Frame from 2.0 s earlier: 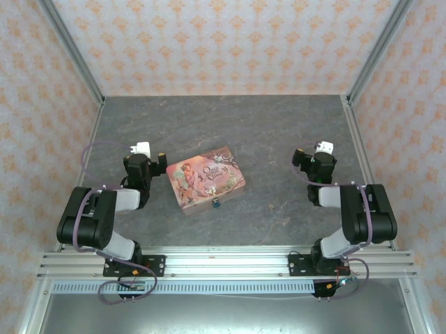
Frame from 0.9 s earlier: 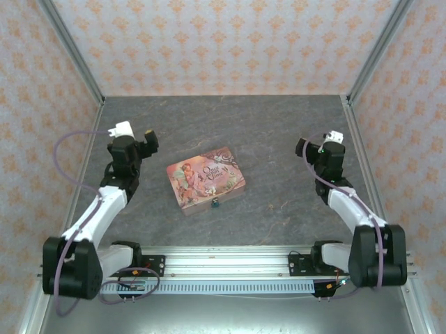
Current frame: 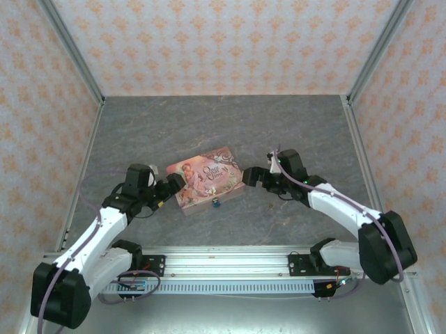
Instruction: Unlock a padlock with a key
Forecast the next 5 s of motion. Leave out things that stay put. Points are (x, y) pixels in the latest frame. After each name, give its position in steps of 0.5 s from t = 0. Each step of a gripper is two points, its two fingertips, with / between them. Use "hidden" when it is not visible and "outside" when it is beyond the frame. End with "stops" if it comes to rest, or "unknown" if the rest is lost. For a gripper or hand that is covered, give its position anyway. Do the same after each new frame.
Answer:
pink illustrated box: (206, 180) (206, 180) (211, 170) (212, 165) stops
small blue padlock: (216, 204) (216, 203) (213, 195) (207, 187) stops
small metal key: (270, 206) (270, 206) (270, 206) (270, 206) (270, 206) hidden hidden hidden hidden hidden (238, 174)
robot's left gripper: (167, 196)/(184, 183) (176, 186)/(191, 173) (180, 167)/(197, 155) (181, 147)/(198, 136) (168, 144)/(187, 136) (177, 178)/(195, 171) (175, 182)/(192, 174) (174, 182)/(192, 173) (174, 182)/(192, 173) (177, 180)/(193, 171) (199, 164)/(206, 161)
robot's right gripper: (240, 182)/(256, 181) (226, 180)/(243, 179) (224, 181)/(239, 180) (223, 181)/(239, 180) (249, 188)/(266, 187) (259, 206)/(272, 205) (259, 207)/(269, 206) (261, 207)/(267, 206) (262, 207)/(263, 207) (259, 199)/(259, 199) (244, 178)/(244, 178)

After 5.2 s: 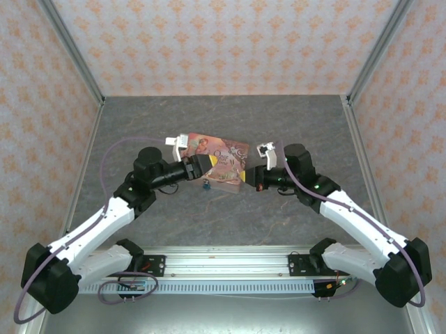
small metal key: (238, 174) (233, 172) (232, 171) (231, 167) (229, 166) (229, 166) (231, 167) (227, 167) hidden hidden hidden
robot's left gripper: (211, 161)/(217, 160) (230, 166)/(234, 166) (233, 164)/(233, 164) (231, 160)/(231, 160) (231, 159)/(231, 159) (231, 159)/(231, 159) (224, 159)/(228, 159) (187, 169)/(200, 166) (188, 186)/(204, 188) (196, 186)/(212, 190) (199, 184)/(213, 187)
robot's right gripper: (239, 177)/(239, 177) (234, 174)/(234, 174) (233, 174)/(233, 174) (233, 173)/(235, 168) (229, 173)/(231, 169) (228, 172)/(229, 170) (230, 173)/(230, 173) (226, 173)/(226, 173) (224, 167)/(224, 167) stops

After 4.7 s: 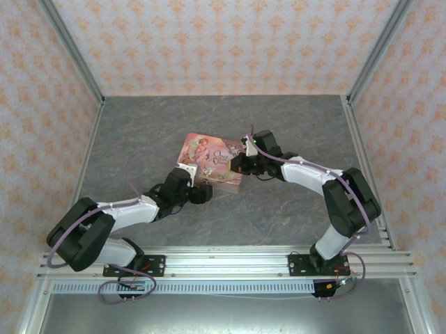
pink illustrated box: (213, 163) (212, 163) (212, 162) (212, 162) (213, 161) (214, 159) (214, 158) (214, 157) stops
small metal key: hidden hidden hidden hidden hidden (224, 191) (223, 189) (221, 187) (219, 184) stops
robot's left gripper: (197, 185)/(212, 188) (201, 185)/(214, 188) (204, 186)/(212, 188) (205, 186)/(211, 187) (207, 186)/(213, 186) (213, 182)/(218, 181) stops
robot's right gripper: (226, 168)/(226, 168) (225, 167)/(225, 167) (224, 168)/(224, 168) (226, 167)/(226, 167) (234, 186)/(234, 186) (225, 197)/(225, 197) (221, 194)/(221, 194) (216, 192)/(216, 192) (216, 191)/(216, 190) stops

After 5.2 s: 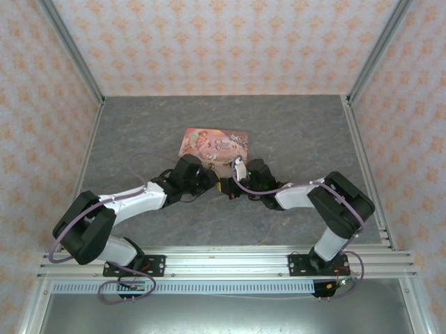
pink illustrated box: (213, 153) (213, 151) (215, 150) (213, 148) (213, 148) (212, 148) (211, 147) (210, 145) (209, 143) (208, 147) (207, 150)
small metal key: (216, 182) (217, 180) (220, 178) (220, 177) (218, 177) (215, 177) (215, 175) (214, 173) (213, 170) hidden hidden
robot's left gripper: (216, 181)/(219, 179) (218, 179)/(221, 177) (220, 178)/(223, 176) (213, 180)/(221, 173) (204, 180)/(211, 172) (208, 177)/(213, 171) (213, 177)/(216, 172) (215, 174)/(216, 172) (213, 170)/(214, 169) (214, 174)/(215, 173) (208, 175)/(208, 175)
robot's right gripper: (215, 187)/(215, 187) (216, 183)/(216, 183) (218, 182)/(218, 182) (218, 182)/(218, 182) (216, 181)/(216, 181) (214, 182)/(214, 182) (213, 182)/(213, 182) (214, 180)/(214, 180) (212, 175)/(212, 175) (216, 178)/(221, 176) (216, 189)/(224, 179)

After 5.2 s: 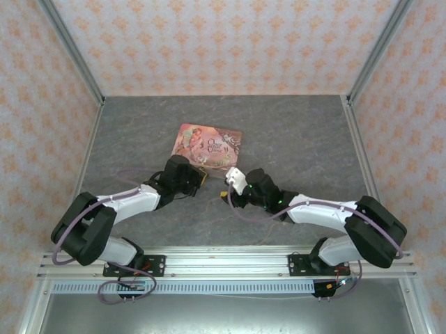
robot's left gripper: (206, 176)/(206, 175) (207, 177)/(207, 176) (207, 177)/(207, 177) (207, 177)/(207, 177) (206, 177)/(206, 177) (205, 176)/(205, 176) (204, 176)/(205, 175) (204, 175)/(204, 175) (195, 181)/(202, 170) (176, 174)/(191, 158) (170, 166)/(187, 153)
robot's right gripper: (220, 196)/(226, 182) (217, 195)/(219, 181) (208, 190)/(209, 180) (204, 184)/(205, 180) (205, 183)/(205, 183) (202, 181)/(202, 181) (202, 180)/(202, 179) (203, 179)/(203, 179) (206, 184)/(206, 184) (213, 190)/(213, 190) (215, 189)/(222, 189)

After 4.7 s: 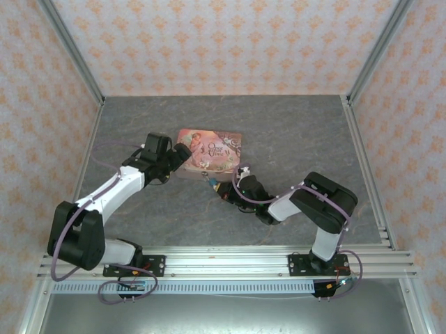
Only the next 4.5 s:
small blue padlock: (212, 182) (212, 181) (212, 181) (212, 181) (211, 181) (210, 182) (211, 183) (214, 182) (216, 178) (220, 175)
robot's left gripper: (171, 169)/(188, 154) (174, 166)/(191, 155) (177, 174)/(192, 164) (179, 179)/(193, 168) stops
robot's right gripper: (213, 190)/(214, 190) (219, 183)/(226, 183) (222, 162)/(230, 159) (216, 182)/(224, 176) (210, 180)/(216, 175) (207, 182)/(211, 178) (210, 183)/(212, 181) (213, 181)/(213, 181) (215, 178)/(215, 177) (220, 172)/(220, 172)

